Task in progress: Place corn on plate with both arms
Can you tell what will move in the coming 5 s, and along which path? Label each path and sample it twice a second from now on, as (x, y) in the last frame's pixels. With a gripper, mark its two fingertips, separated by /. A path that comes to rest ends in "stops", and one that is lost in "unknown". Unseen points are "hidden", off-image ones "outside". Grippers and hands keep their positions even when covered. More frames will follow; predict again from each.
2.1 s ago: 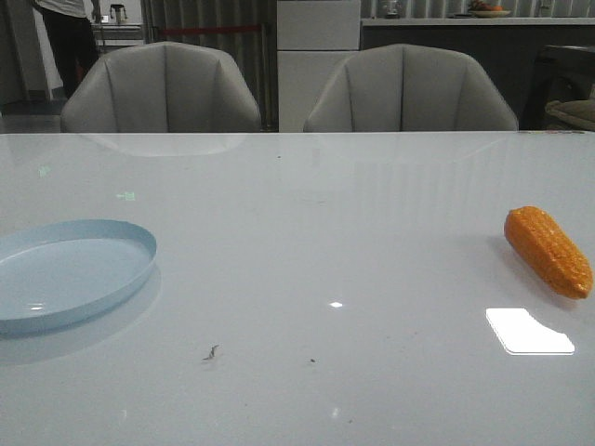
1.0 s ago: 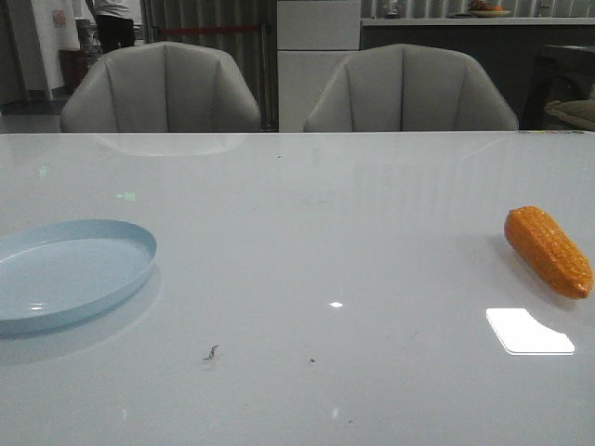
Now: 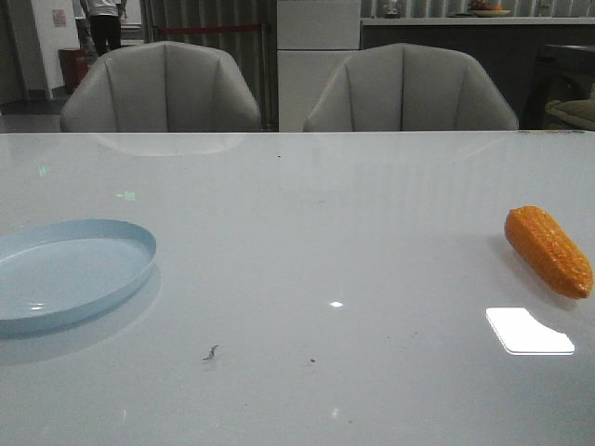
light blue plate: (54, 276) (54, 276) (54, 276) (54, 276) (54, 276) (56, 274) (69, 265) (93, 248) (176, 172) (257, 184) (321, 253)
robot's left gripper: outside outside outside outside outside outside/(9, 257) outside outside/(7, 261) (75, 151)/(85, 147) (201, 154)/(211, 150) (234, 237)/(245, 234)

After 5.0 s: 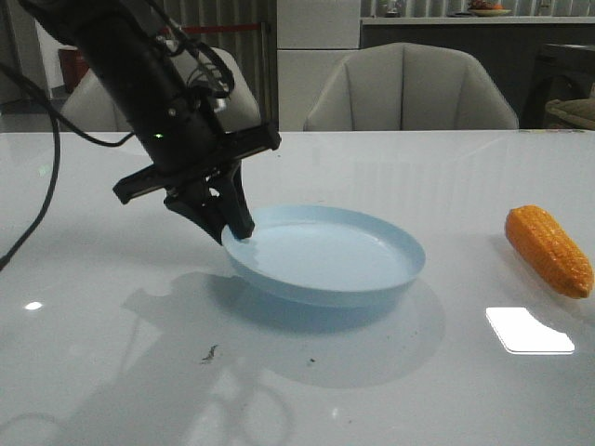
light blue plate: (324, 256) (312, 278) (307, 277) stops
orange corn cob: (549, 252) (549, 252) (549, 252) (549, 252) (549, 252) (549, 252) (549, 252) (549, 252) (549, 252) (548, 252) (528, 233)
robot's left gripper: (234, 240)/(245, 237) (223, 259)/(237, 256) (212, 242)/(234, 240) (217, 75)/(237, 72) outside outside outside outside outside stops
robot's right gripper: outside outside outside outside outside outside outside (535, 168)/outside (529, 218)/(589, 222) (521, 244)/(579, 248) (512, 239)/(556, 239)

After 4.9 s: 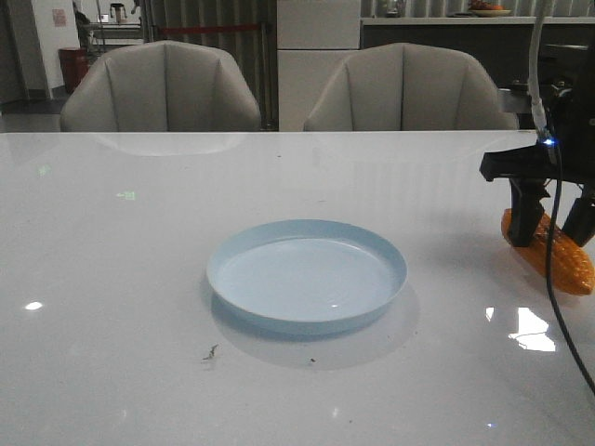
orange corn cob: (548, 251) (435, 181) (331, 213) (317, 255) (311, 258) stops
robot's right gripper: (520, 245)/(567, 247) (408, 165)/(444, 158) (300, 228)/(333, 213) (287, 258)/(322, 240) (279, 229)/(319, 211) (326, 5)/(377, 6) outside outside outside outside outside

